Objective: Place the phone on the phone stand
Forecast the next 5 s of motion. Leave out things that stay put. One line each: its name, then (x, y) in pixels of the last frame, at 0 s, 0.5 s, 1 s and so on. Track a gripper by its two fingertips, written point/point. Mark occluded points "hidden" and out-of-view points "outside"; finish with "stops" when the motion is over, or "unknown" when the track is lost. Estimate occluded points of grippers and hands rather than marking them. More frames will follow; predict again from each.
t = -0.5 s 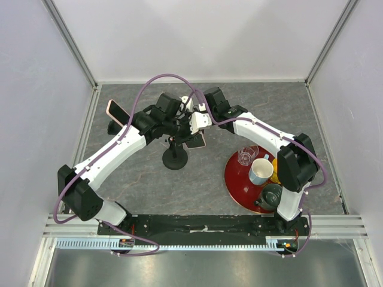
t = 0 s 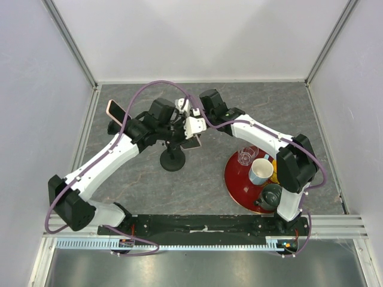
phone with pink case: (190, 138) (186, 140) (182, 143) (179, 146) (177, 153) (175, 159) (174, 164) (174, 168) (175, 169) (178, 165) (178, 158)
black round-base phone stand: (173, 155) (173, 155) (174, 154) (173, 156) (173, 162) (173, 168) (174, 173) (176, 175) (177, 176) (178, 171) (175, 166)
robot's left gripper: (191, 138)/(191, 139) (187, 137)/(188, 138) (184, 142)/(185, 143) (176, 136)/(177, 136) (160, 132)/(161, 132) (169, 146)/(170, 147) (178, 159)/(178, 160) (177, 164)/(177, 165) (176, 163)/(176, 164) (179, 158)/(180, 159) (179, 155)/(179, 156)
robot's right gripper: (179, 134)/(179, 134) (182, 136)/(182, 136) (186, 135)/(186, 135) (187, 131)/(187, 131) (193, 130)/(193, 130) (194, 134)/(201, 128) (188, 171)/(188, 155) (182, 177)/(180, 164) (178, 171)/(178, 166) (184, 169)/(187, 165) (196, 169)/(203, 160)

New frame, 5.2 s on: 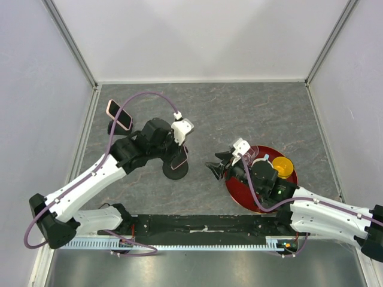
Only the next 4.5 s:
phone with pink case: (178, 157) (136, 137) (115, 134) (115, 132) (114, 130) (114, 130) (113, 129) (113, 128) (114, 128) (113, 132)
black round-base phone stand: (175, 165) (134, 152) (119, 150) (119, 147) stops
robot's left gripper: (178, 151)/(179, 151) (136, 130)/(137, 130) (111, 126)/(112, 126) (111, 125)/(112, 125) (111, 123)/(112, 123) (102, 117)/(116, 116) (105, 121)/(112, 120) (109, 121)/(110, 121) (111, 119)/(112, 119) (100, 126)/(119, 124)
robot's right gripper: (206, 163)/(214, 154) (205, 170)/(213, 161) (202, 180)/(208, 168) (202, 184)/(208, 171) (201, 184)/(208, 171) (201, 184)/(207, 171) (201, 185)/(207, 172) (200, 185)/(207, 172) (199, 188)/(204, 175) (199, 189)/(204, 175)

